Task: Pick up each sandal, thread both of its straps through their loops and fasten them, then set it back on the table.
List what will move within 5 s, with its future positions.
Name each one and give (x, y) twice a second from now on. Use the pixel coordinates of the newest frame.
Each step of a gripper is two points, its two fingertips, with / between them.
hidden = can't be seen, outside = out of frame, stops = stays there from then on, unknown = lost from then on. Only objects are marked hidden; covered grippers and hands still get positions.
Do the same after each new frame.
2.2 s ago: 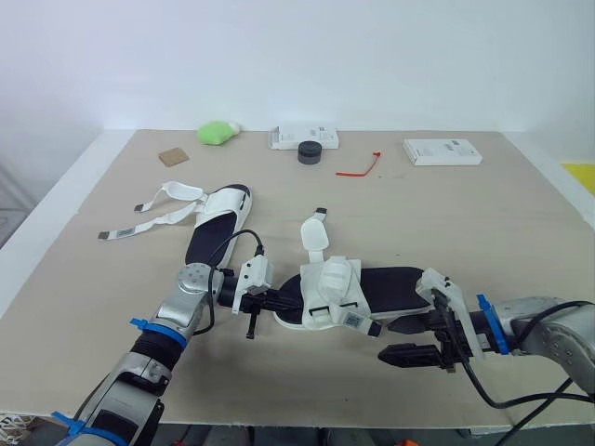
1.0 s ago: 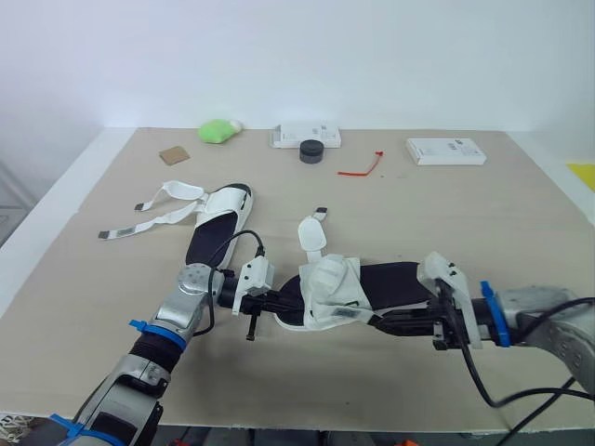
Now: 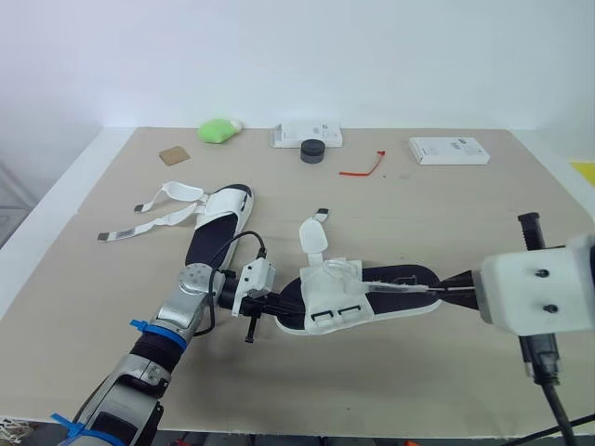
black and white sandal: (354, 294) (357, 295) (361, 296) (363, 298) (363, 299) (363, 298) (363, 295) (363, 295) (365, 295) (368, 295) (371, 295)
left gripper: (304, 307)/(303, 313) (306, 307)/(305, 313) (309, 308)/(308, 315) (311, 311)/(310, 317) (310, 313)/(309, 320) (310, 314)/(309, 321) (311, 313)/(309, 319) (311, 312)/(310, 318) (313, 311)/(311, 317) (316, 310)/(314, 316) (319, 309)/(317, 316)
right gripper: (427, 287)/(427, 293) (464, 321)/(465, 324) (443, 333)/(442, 359) (421, 340)/(417, 372) (404, 342)/(398, 361) (389, 318)/(386, 326) (363, 265)/(363, 268) (346, 251)/(346, 254) (343, 259)/(344, 262) stops

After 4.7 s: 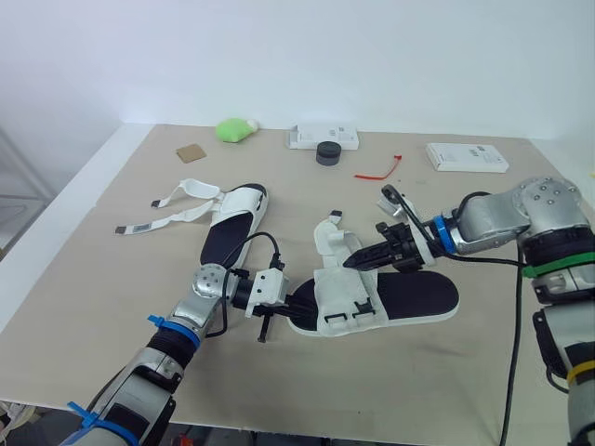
right gripper: (342, 263)/(343, 266) (340, 257)/(341, 260) (344, 266)/(345, 269) (350, 269)/(351, 272) (353, 275)/(354, 278) (353, 295)/(354, 299) (363, 308)/(359, 318) (394, 322)/(389, 345) (383, 321)/(376, 345) (376, 326)/(365, 354) (372, 341)/(365, 357)

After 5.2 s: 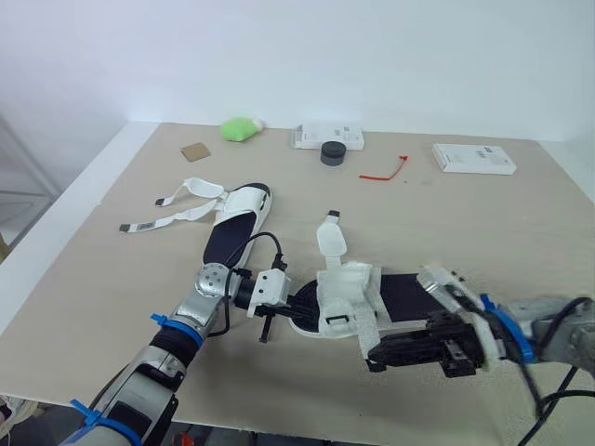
right gripper: (370, 349)/(367, 356) (339, 266)/(339, 269) (337, 253)/(337, 257) (348, 250)/(350, 255) (357, 240)/(364, 247) (350, 219)/(360, 225) (341, 214)/(349, 220) (331, 214)/(338, 219) (322, 221)/(329, 226) (311, 226)/(317, 229) (307, 213)/(309, 216)

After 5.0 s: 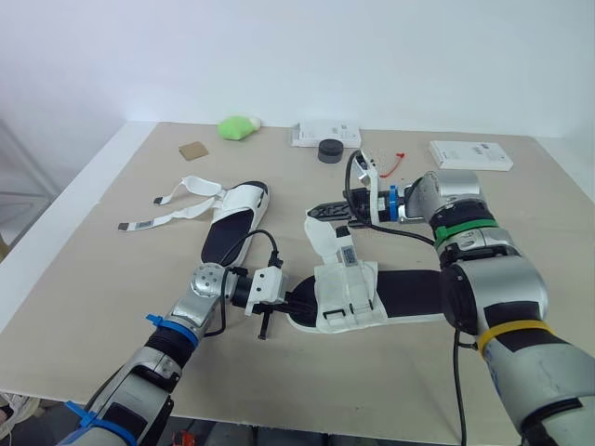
black and white sandal: (369, 295) (371, 298) (372, 301) (376, 306) stops
right gripper: (307, 213)/(309, 216) (315, 241)/(314, 246) (333, 286)/(327, 299) (348, 290)/(344, 312) (336, 260)/(328, 277) (332, 252)/(321, 266) (330, 256)/(322, 266) (329, 269)/(328, 273) (344, 312)/(343, 316) (356, 356)/(356, 377) (363, 357)/(365, 393)

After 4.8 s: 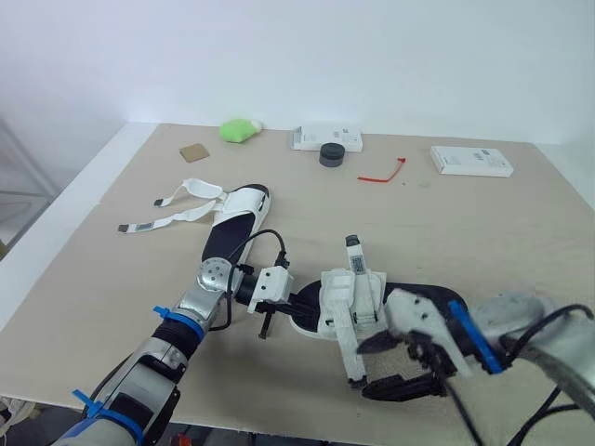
right gripper: (357, 350)/(362, 393) (371, 367)/(371, 392) (359, 354)/(355, 371) (349, 358)/(348, 365) (334, 291)/(334, 295) (335, 285)/(336, 288) (337, 283)/(338, 286) (338, 277)/(339, 280) (338, 274)/(339, 277) (338, 282)/(339, 284) (331, 271)/(332, 274)

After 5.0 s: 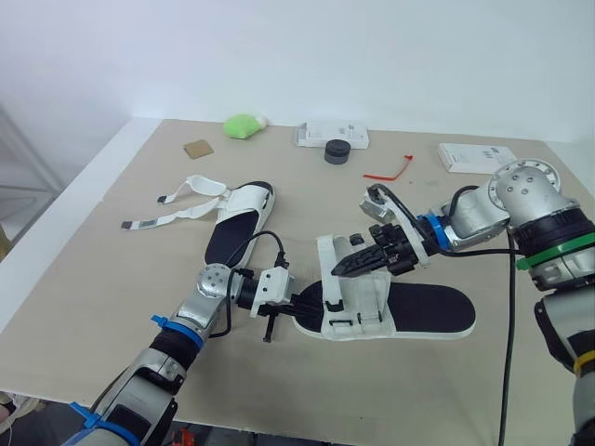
right gripper: (331, 271)/(332, 274) (335, 284)/(336, 287) (330, 278)/(331, 281) (333, 276)/(334, 279) (337, 279)/(338, 282) (341, 284)/(342, 287) (344, 292)/(345, 295) (349, 302)/(350, 305) (342, 294)/(343, 297) (341, 287)/(342, 289) (343, 285)/(344, 287)

